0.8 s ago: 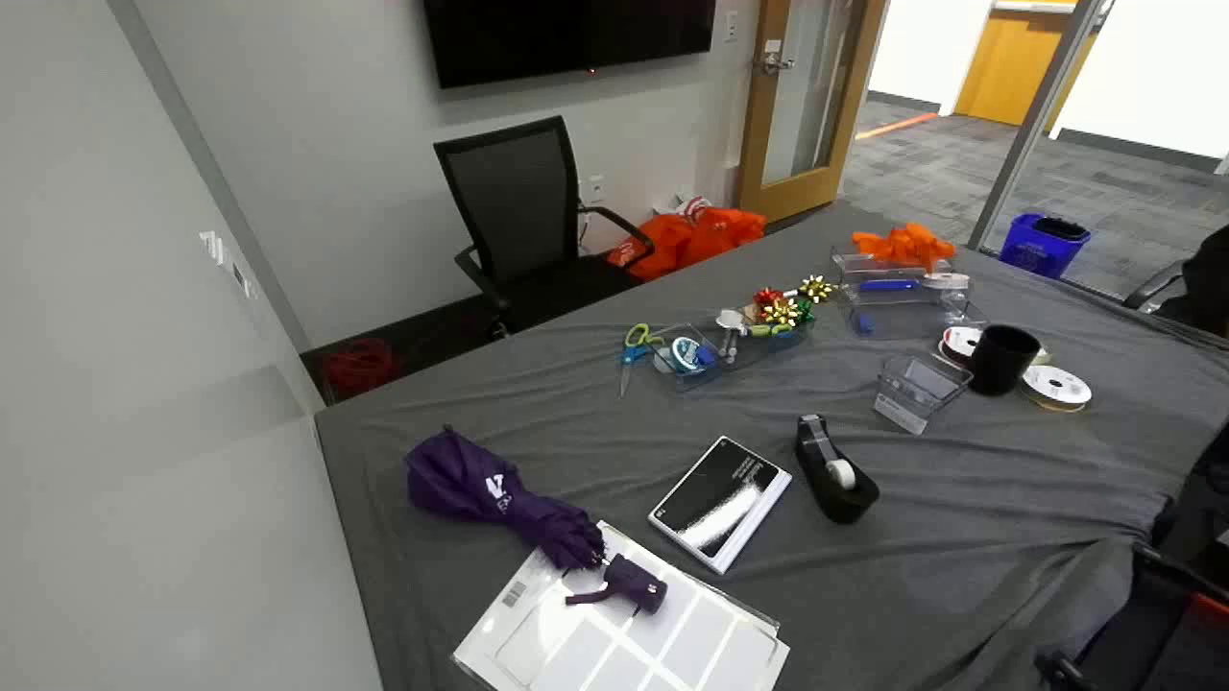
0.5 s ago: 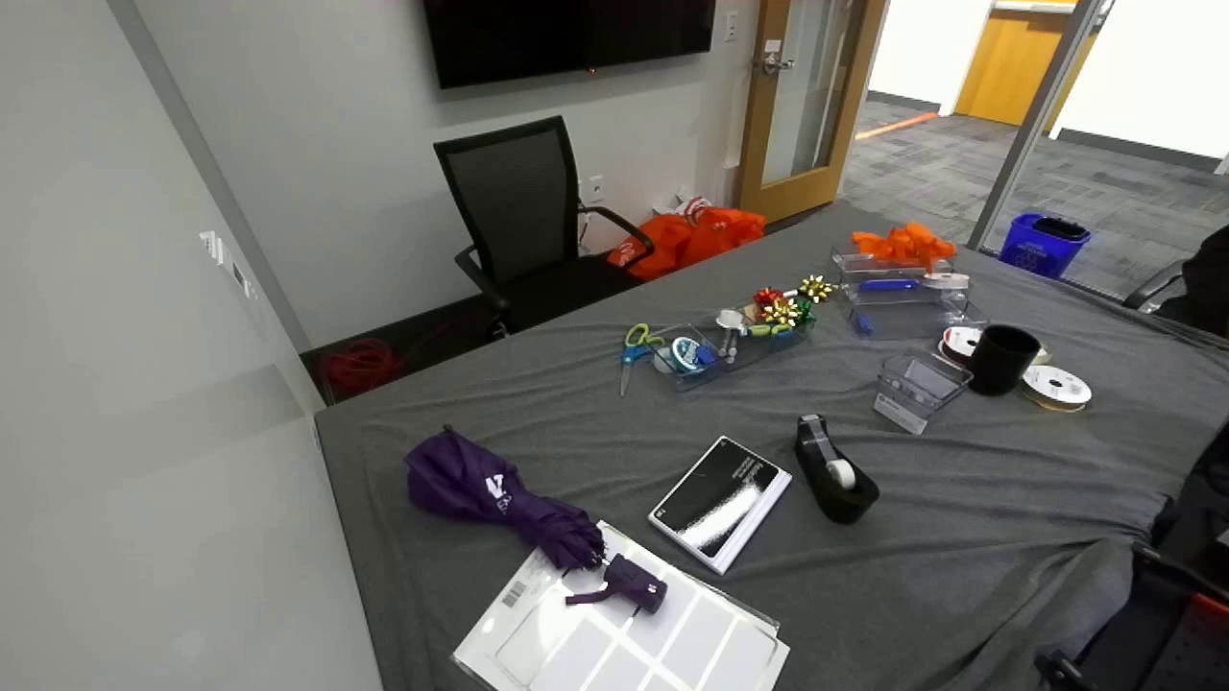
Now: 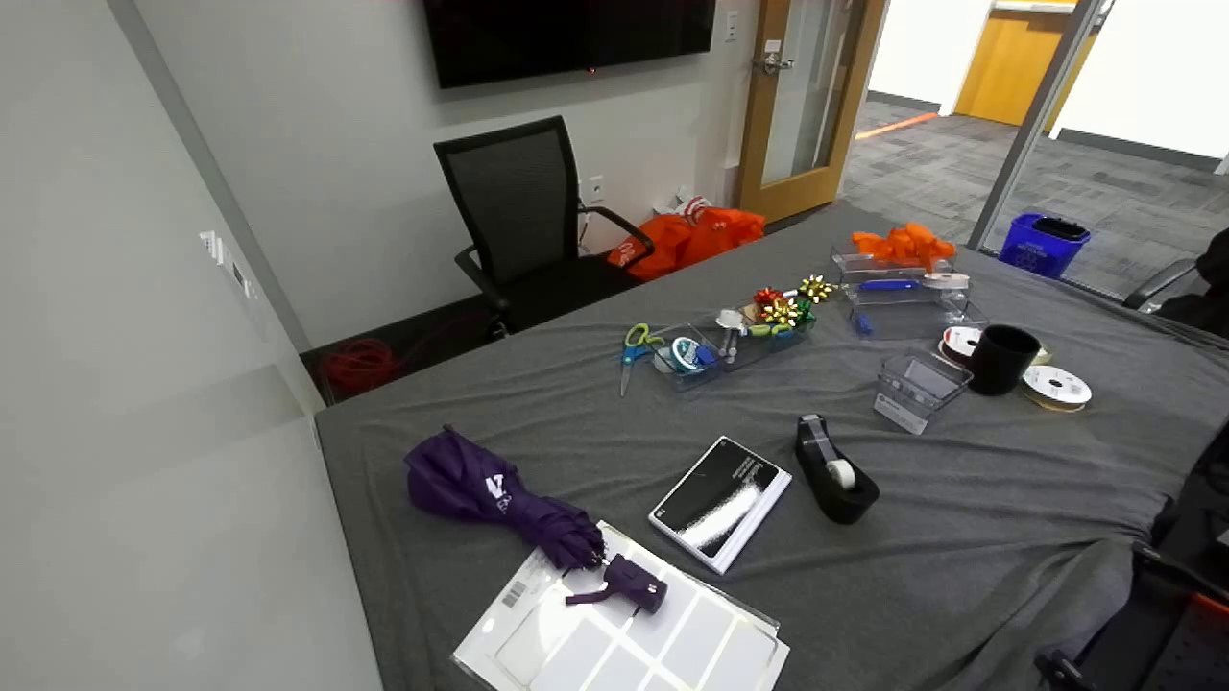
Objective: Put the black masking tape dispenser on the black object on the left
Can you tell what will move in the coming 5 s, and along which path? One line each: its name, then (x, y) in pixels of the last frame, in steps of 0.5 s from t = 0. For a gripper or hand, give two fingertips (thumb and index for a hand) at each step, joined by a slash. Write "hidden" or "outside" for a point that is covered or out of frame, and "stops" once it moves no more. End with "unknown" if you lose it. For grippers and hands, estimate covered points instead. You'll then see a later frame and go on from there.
gripper: outside outside (1141, 253)/(1121, 281) (1039, 276)/(977, 282) (1008, 294)/(934, 295) (1004, 302)/(927, 308) (932, 349)/(863, 366) (908, 362)/(846, 382) (904, 366)/(845, 388) (895, 404)/(855, 427) (873, 444)/(832, 453)

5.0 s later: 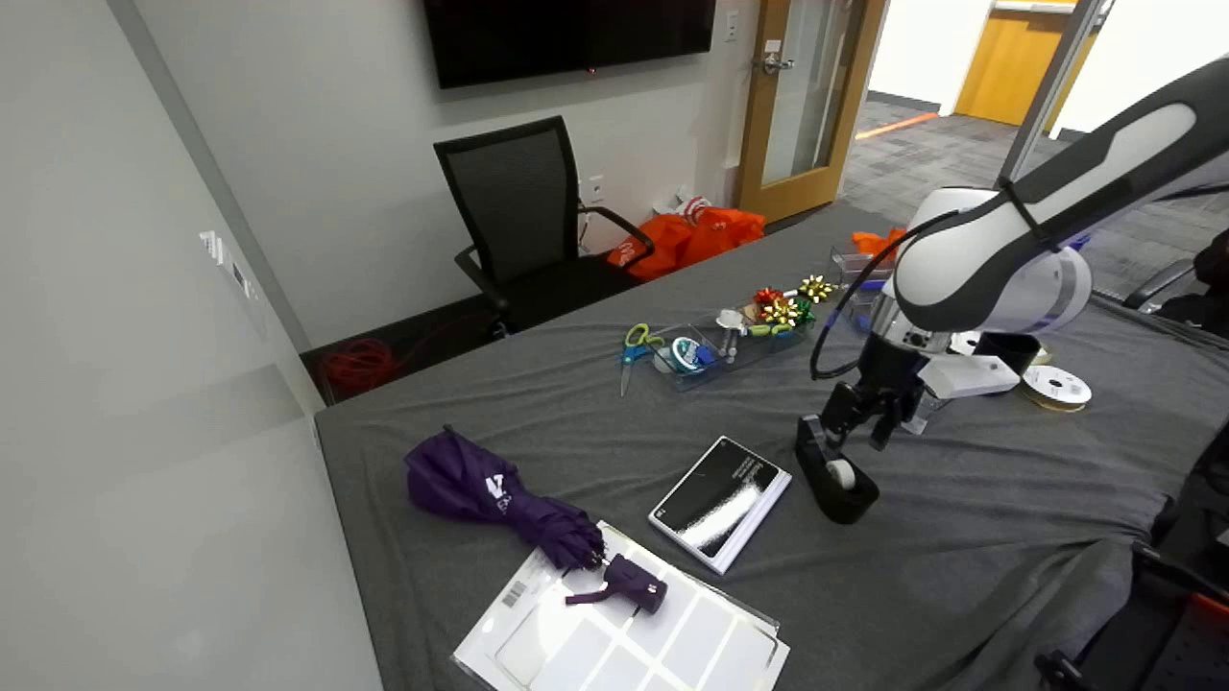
black tape dispenser: (835, 470) (835, 470) (835, 470) (836, 470) (839, 472) (833, 469) (798, 458) (757, 445) (730, 447) (727, 469) (723, 491)
human hand: outside outside (1219, 253)/(1204, 267) (1225, 266)/(1214, 278) (1223, 255)/(1212, 269) (1199, 231)/(1180, 253) (1177, 232)/(1153, 252) (1156, 238)/(1129, 255) (1153, 236)/(1121, 252) (1179, 222)/(1141, 239) (1205, 207)/(1160, 226)
gripper: (873, 444)/(832, 453) (870, 457)/(825, 460) (874, 462)/(826, 470) (860, 473)/(813, 482) (851, 482)/(819, 490) (849, 481)/(816, 488) (818, 477)/(780, 481) (771, 465)/(729, 458) (741, 454)/(701, 441) (747, 481)/(708, 469) (756, 489)/(701, 476)

